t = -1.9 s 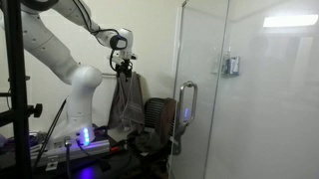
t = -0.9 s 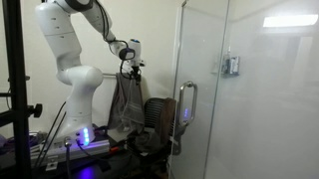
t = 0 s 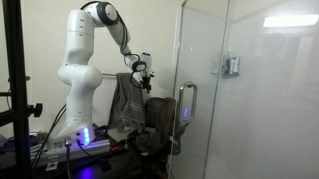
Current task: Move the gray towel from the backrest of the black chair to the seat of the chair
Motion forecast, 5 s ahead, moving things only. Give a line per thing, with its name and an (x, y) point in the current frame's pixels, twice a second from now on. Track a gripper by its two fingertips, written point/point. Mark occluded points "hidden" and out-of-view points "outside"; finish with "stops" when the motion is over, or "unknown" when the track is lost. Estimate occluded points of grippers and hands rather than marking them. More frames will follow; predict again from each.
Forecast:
gripper: (148, 93)/(143, 89) (161, 95)/(157, 91) (167, 100)/(163, 96) (170, 105)/(166, 102) (166, 104)/(162, 100) (165, 104)/(161, 100) (168, 104)/(165, 100) (170, 107)/(168, 104) (169, 105)/(169, 105) (166, 102)/(166, 102) (164, 85)/(164, 85)

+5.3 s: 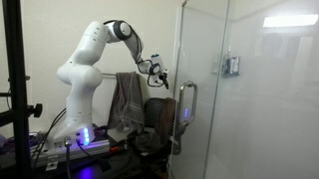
brownish-gray towel: (165, 121) (165, 121) (165, 121) (165, 121) (165, 121) (165, 121) (166, 121) (166, 119) (167, 113) (168, 95) (170, 77)
gripper: (168, 88)/(167, 87) (163, 101)/(161, 98) (164, 99)/(159, 96) (167, 100)/(162, 97) (169, 105)/(165, 102) (169, 106)/(165, 103) (168, 105)/(166, 103) (168, 105)/(168, 104) (170, 96)/(169, 95) (171, 76)/(171, 76) (171, 56)/(171, 56)

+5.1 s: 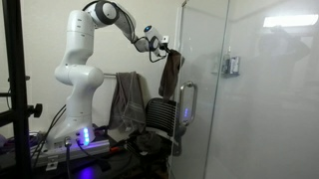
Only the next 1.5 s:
brownish-gray towel: (170, 75) (167, 76) (156, 91) (151, 108)
gripper: (172, 55)/(171, 54) (172, 48)/(171, 48) (157, 68)/(157, 67) (154, 92)/(154, 92)

